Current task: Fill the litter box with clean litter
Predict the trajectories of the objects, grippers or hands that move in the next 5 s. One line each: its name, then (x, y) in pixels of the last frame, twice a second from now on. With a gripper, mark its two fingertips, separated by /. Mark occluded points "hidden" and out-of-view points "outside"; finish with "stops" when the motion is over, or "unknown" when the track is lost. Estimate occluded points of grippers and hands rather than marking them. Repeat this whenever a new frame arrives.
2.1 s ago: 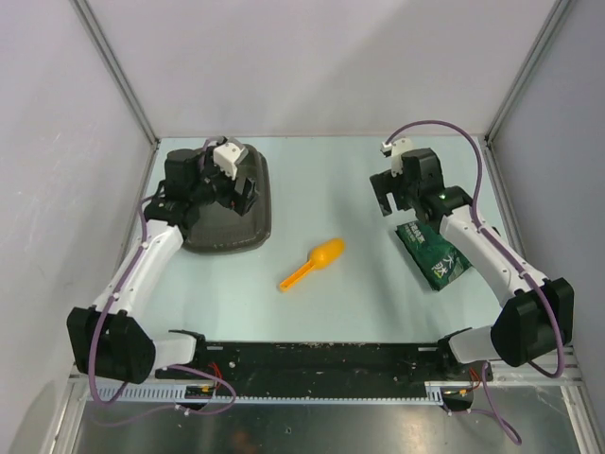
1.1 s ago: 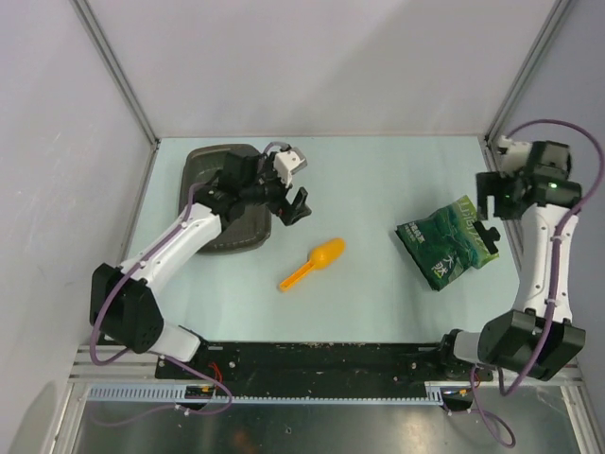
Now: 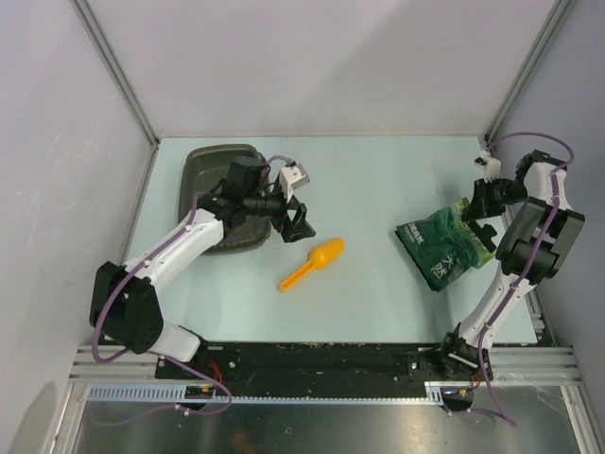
green litter bag: (445, 244) (410, 240) (394, 238) (396, 238) (385, 242) (362, 248) (336, 253) (325, 256) (318, 257) stops
orange plastic scoop: (314, 263) (314, 263) (314, 263) (314, 263) (314, 263) (307, 262) (290, 267) (281, 267) (275, 265) stops
black bag clip: (484, 235) (429, 218) (407, 211) (411, 212) (406, 214) (382, 218) (352, 220) (343, 222) (339, 224) (351, 230) (375, 240)
robot's left gripper: (304, 209)/(316, 233) (299, 204)/(312, 229) (346, 196)/(356, 227) (380, 207)/(384, 218) (372, 222)/(372, 222) (339, 228)/(339, 228) (314, 232)/(314, 232) (290, 239)/(290, 239) (292, 237)/(292, 237) stops
robot's right gripper: (463, 220)/(463, 220) (398, 212)/(398, 212) (386, 219)/(386, 219) (392, 218)/(393, 215) (396, 207)/(408, 189) (386, 202)/(398, 185) (362, 214)/(370, 195) (346, 228)/(349, 206) (340, 229)/(338, 207) (331, 221)/(331, 221) (387, 198)/(387, 197)

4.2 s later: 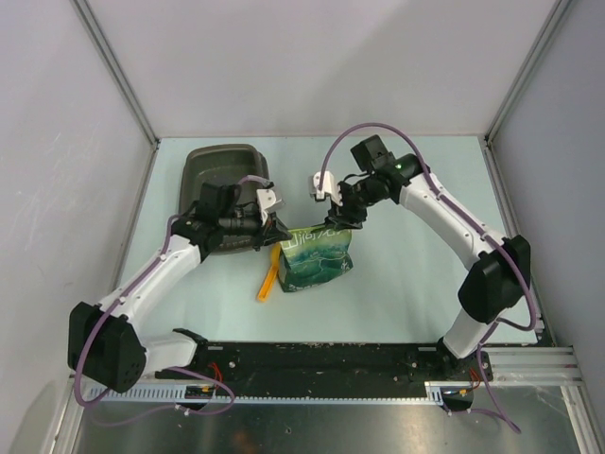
green litter bag: (316, 257) (315, 256) (315, 254) (315, 253) (315, 253) (315, 253) (313, 247) (310, 240) (309, 237) (311, 232) (315, 225)
black bag clip: (337, 224) (361, 234) (385, 244) (407, 253) (411, 258) stops
robot's left gripper: (293, 235)/(293, 236) (293, 234)/(293, 235) (292, 231)/(294, 238) (283, 218)/(294, 234) (239, 212)/(258, 214) (260, 225)/(269, 215) (294, 208)/(295, 207) (292, 192)/(292, 192) (291, 196)/(291, 196) (299, 170)/(299, 170) (303, 148)/(307, 163)
robot's right gripper: (334, 229)/(332, 214) (338, 214)/(338, 214) (401, 228)/(402, 228) (409, 252)/(410, 252) (415, 253)/(431, 257) (403, 227)/(420, 225) (379, 213)/(394, 209) (340, 200)/(349, 185) (309, 215)/(311, 201) (313, 202)/(313, 202) (319, 197)/(319, 197)

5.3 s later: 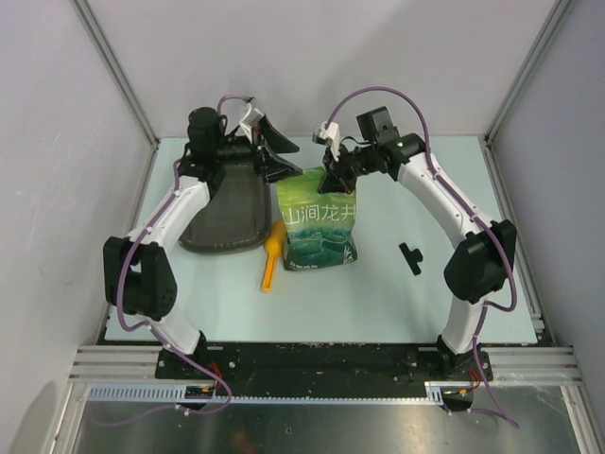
green litter bag: (318, 220) (319, 221) (319, 222) (320, 227) (320, 228) (321, 228) (323, 228) (324, 227) (327, 225) (334, 219) (337, 216)
robot's left gripper: (300, 151)/(303, 171) (309, 177)/(310, 186) (314, 189)/(314, 189) (315, 199)/(315, 199) (315, 201)/(315, 201) (315, 201)/(315, 201) (316, 202)/(316, 202) (317, 203)/(317, 203) (323, 192)/(323, 192) (331, 178)/(334, 191) (283, 206)/(299, 227)
robot's right gripper: (319, 190)/(319, 190) (319, 188)/(319, 188) (342, 161)/(357, 149) (341, 197)/(361, 188) (338, 204)/(366, 194) (360, 202)/(390, 192) (363, 204)/(392, 192) (363, 207)/(370, 204) (371, 194)/(371, 194) (374, 191)/(377, 190) (367, 174)/(387, 170)

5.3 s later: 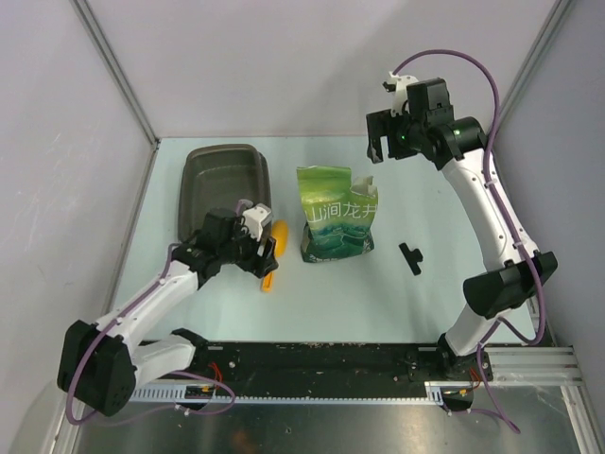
orange plastic scoop: (273, 253) (274, 253) (283, 253) (278, 220) (277, 163) (287, 119) (285, 113) (285, 115) (300, 130) (315, 144) (313, 150)
robot's left gripper: (259, 252)/(277, 265) (258, 268)/(275, 277) (268, 276)/(273, 278) (258, 254)/(262, 255) (264, 181)/(268, 183) (279, 161)/(281, 164) (280, 157)/(281, 159) (277, 152)/(282, 162) (253, 132)/(267, 149) (265, 109)/(278, 121) (280, 131)/(286, 135)
robot's right gripper: (369, 153)/(400, 146) (379, 150)/(411, 140) (387, 152)/(419, 142) (377, 150)/(407, 138) (319, 149)/(333, 131) (287, 153)/(290, 139) (273, 152)/(275, 143) (272, 150)/(273, 145) (318, 151)/(322, 142) (331, 151)/(334, 143) (332, 150)/(334, 141)

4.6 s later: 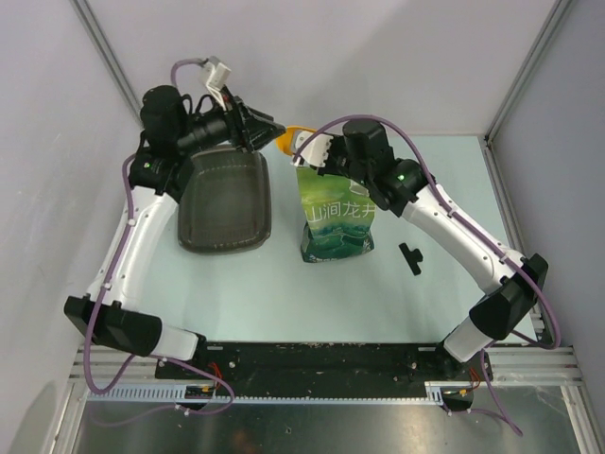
orange plastic scoop: (313, 146) (314, 152) (315, 161) (318, 173) (320, 177) (320, 175) (320, 172) (324, 169) (324, 178) (322, 181) (319, 184)
robot's left gripper: (275, 119)/(285, 127) (284, 135)/(288, 138) (289, 157)/(289, 157) (281, 170)/(281, 170) (282, 168)/(282, 168) (282, 166)/(282, 166) (281, 158)/(283, 164) (295, 145)/(303, 172) (301, 150)/(305, 178) (311, 166)/(312, 177) (308, 173)/(308, 173)
robot's right gripper: (330, 151)/(333, 142) (331, 152)/(333, 143) (339, 175)/(340, 164) (351, 158)/(363, 132) (355, 173)/(357, 165) (348, 177)/(348, 174) (347, 179)/(347, 177) (341, 178)/(343, 174) (339, 183)/(341, 179) (338, 186)/(340, 182) (344, 168)/(353, 155)

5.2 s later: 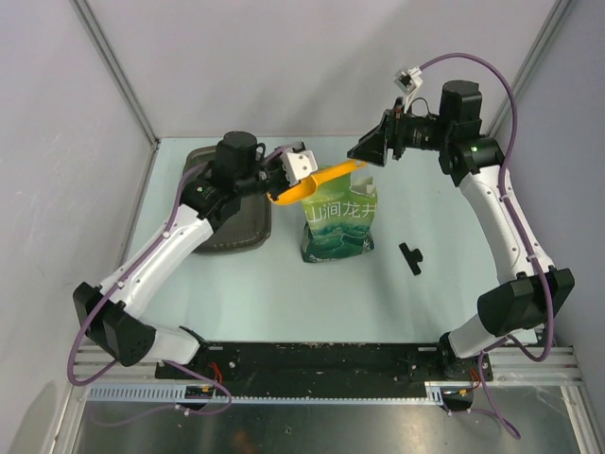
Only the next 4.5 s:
orange plastic scoop: (314, 184) (317, 180) (321, 177) (324, 174) (350, 158) (391, 138) (384, 158) (382, 177) (373, 189) (365, 195)
robot's left gripper: (305, 173)/(305, 173) (313, 165)/(313, 165) (318, 165)/(318, 165) (321, 164)/(321, 164) (311, 147)/(323, 174) (318, 161)/(326, 185) (328, 186)/(328, 186) (328, 191)/(328, 191) (328, 202)/(328, 202) (326, 203)/(326, 203)
robot's right gripper: (348, 153)/(358, 142) (340, 158)/(348, 150) (340, 162)/(345, 157) (340, 159)/(343, 157) (368, 135)/(371, 133) (406, 130)/(410, 129) (395, 147)/(400, 145) (394, 162)/(400, 160) (379, 179)/(386, 177) (357, 192)/(364, 190)

